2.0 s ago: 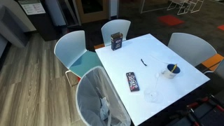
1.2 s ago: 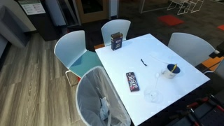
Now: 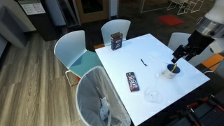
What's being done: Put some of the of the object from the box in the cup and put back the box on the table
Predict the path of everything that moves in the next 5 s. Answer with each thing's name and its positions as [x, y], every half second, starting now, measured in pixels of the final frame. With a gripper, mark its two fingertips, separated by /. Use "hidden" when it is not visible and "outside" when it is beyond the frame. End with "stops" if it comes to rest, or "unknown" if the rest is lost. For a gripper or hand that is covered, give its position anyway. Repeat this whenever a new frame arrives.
gripper: [185, 60]/[173, 62] [161, 65]/[148, 66] [145, 73]/[133, 75] [142, 77]/[131, 80] [139, 79]/[129, 81] [137, 82]/[127, 85] [135, 83]/[125, 85] [135, 83]/[124, 85] [136, 85]/[125, 86] [139, 86]/[128, 87] [140, 86]/[129, 87]

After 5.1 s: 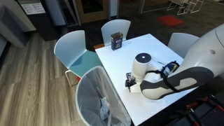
dark M&M's candy box: [133, 82] [133, 81] [133, 81] [134, 78] [141, 73] [150, 68] [157, 69] [164, 70] [170, 72] [170, 72] [169, 72]
gripper: [140, 87]/[129, 87] [140, 88]/[129, 88] [137, 86]/[130, 87] [139, 84]/[132, 84] [142, 82]/[135, 81] [153, 77]/[145, 75] [164, 76]/[156, 73] [172, 79]/[164, 75] [171, 80]/[164, 74] [170, 79]/[163, 73] [169, 79]/[163, 72]

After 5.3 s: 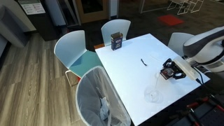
dark M&M's candy box: [168, 72] [168, 72] [169, 72] [169, 71] [168, 71] [170, 69] [173, 67] [171, 67] [172, 68] stops
gripper: [168, 78]/[162, 71] [168, 78]/[163, 71] [169, 78]/[164, 71] [169, 76]/[165, 69] [168, 76]/[164, 69] [170, 73]/[167, 65] [173, 70]/[171, 62] [171, 70]/[169, 62] [172, 73]/[170, 65] [174, 72]/[172, 64] [174, 72]/[172, 63]

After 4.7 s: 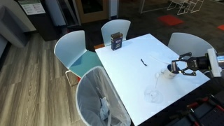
dark M&M's candy box: [174, 68] [174, 69] [174, 69] [173, 69] [172, 70] [172, 72] [172, 73] [173, 72] [172, 70] [166, 67] [160, 64]
gripper: [174, 71]/[172, 63] [173, 72]/[172, 64] [173, 72]/[172, 64] [174, 72]/[172, 64] [172, 74]/[168, 67] [172, 78]/[167, 71] [173, 80]/[167, 74] [175, 79]/[168, 74] [180, 75]/[173, 71] [177, 75]/[170, 70] [166, 69]/[160, 65]

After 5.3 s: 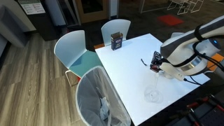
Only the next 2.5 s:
dark M&M's candy box: [156, 62] [155, 62] [145, 64] [139, 66] [137, 68] [137, 68]
gripper: [158, 70]/[152, 66] [158, 70]/[151, 66] [148, 71]/[142, 68] [143, 72]/[136, 70] [143, 70]/[133, 68] [151, 62]/[141, 57]

